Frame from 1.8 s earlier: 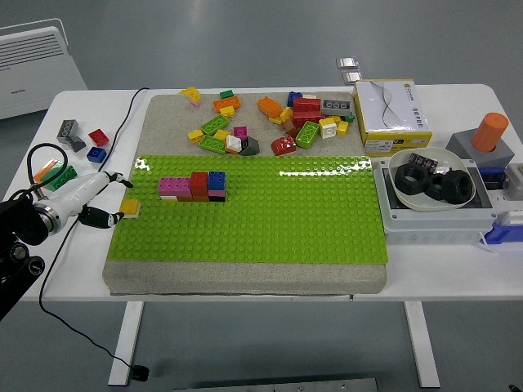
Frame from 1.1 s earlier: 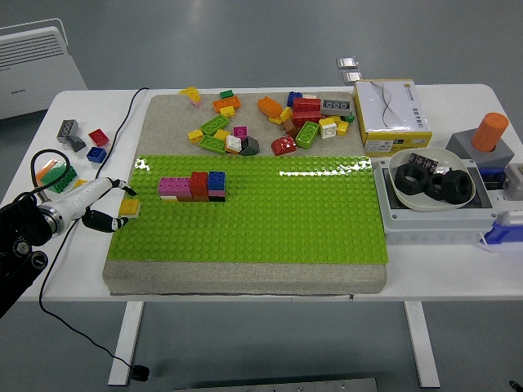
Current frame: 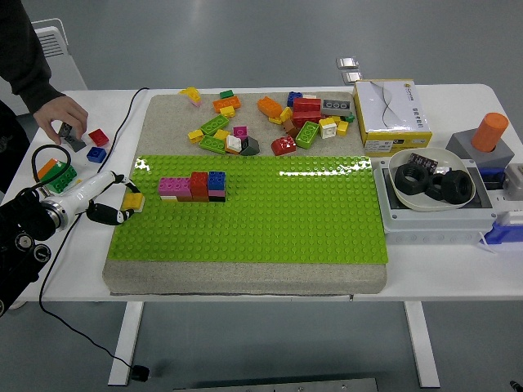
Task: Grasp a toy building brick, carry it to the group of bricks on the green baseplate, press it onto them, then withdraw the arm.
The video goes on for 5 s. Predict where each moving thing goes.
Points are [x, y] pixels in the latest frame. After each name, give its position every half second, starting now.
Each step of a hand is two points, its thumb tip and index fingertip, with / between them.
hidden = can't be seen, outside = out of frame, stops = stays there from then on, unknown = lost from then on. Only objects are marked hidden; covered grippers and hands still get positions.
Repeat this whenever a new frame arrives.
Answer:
yellow and white brick: [133, 203] [142, 207] stops
blue square brick: [96, 155] [96, 155] [87, 147] [92, 150] [82, 149] [53, 151] [50, 148] [49, 149] [54, 147] [52, 151] [51, 158]
left robot hand: [133, 212]/[139, 193] [144, 194]/[146, 180] [131, 198]/[136, 189] [134, 220]/[143, 180] [133, 224]/[141, 185] [136, 224]/[143, 192] [138, 220]/[143, 198] stops
human hand: [60, 144]/[79, 137] [83, 151]/[99, 151] [78, 149]/[97, 147] [82, 151]/[99, 156] [73, 149]/[93, 153] [45, 150]/[66, 152] [42, 148]/[60, 149] [40, 149]/[58, 151] [46, 147]/[64, 150] [43, 150]/[59, 153] [42, 157]/[53, 162]

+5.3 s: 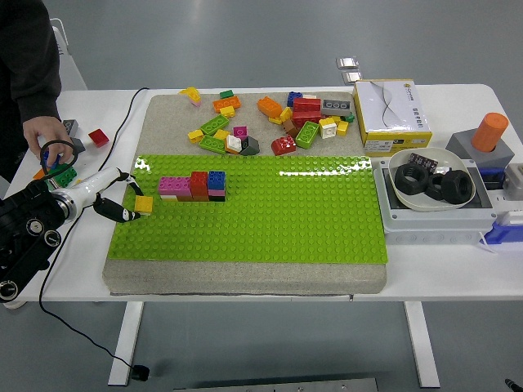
yellow and white brick: [144, 206] [141, 203] [138, 198] [145, 187] [169, 175] [185, 169] [187, 172] [186, 174] [185, 176] stops
blue square brick: [50, 158] [50, 156] [47, 157] [47, 160] [99, 195] [131, 216] stops
left robot hand: [140, 216]/[143, 196] [137, 213]/[139, 194] [136, 207]/[138, 188] [142, 197]/[143, 177] [167, 186]/[166, 165] [183, 180]/[183, 159] [186, 183]/[185, 162] [185, 185]/[184, 164] [184, 187]/[183, 166] stops
human hand: [40, 158]/[51, 164] [40, 158]/[51, 162] [38, 160]/[49, 163] [38, 161]/[50, 168] [96, 201]/[109, 199] [131, 225]/[144, 217] outside outside outside outside outside

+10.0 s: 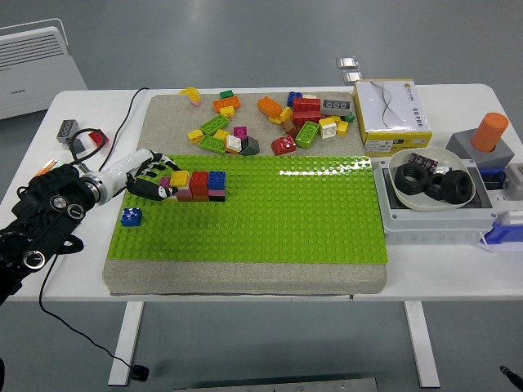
left robot hand: [177, 190]/[181, 171] [178, 199]/[181, 165] [169, 194]/[163, 153] [192, 187]/[174, 158] [204, 188]/[180, 168] [203, 197]/[180, 177] [205, 197]/[182, 179] [205, 198]/[182, 178] [205, 199]/[182, 178] [205, 199]/[182, 179] [205, 195]/[182, 174]
right robot hand: [500, 367]/[500, 367] [500, 367]/[500, 367] [503, 376]/[503, 376] [503, 377]/[503, 377] stops

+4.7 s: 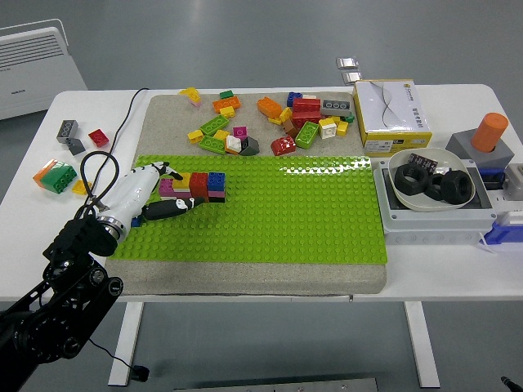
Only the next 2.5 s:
left robot hand: [205, 199]/[182, 179] [204, 193]/[181, 171] [168, 179]/[150, 155] [105, 213]/[108, 181] [108, 223]/[117, 192] [110, 221]/[121, 192]
right robot hand: [501, 377]/[501, 377] [502, 381]/[502, 381] [503, 386]/[503, 386] outside [516, 378]/[516, 378] [516, 372]/[516, 372]

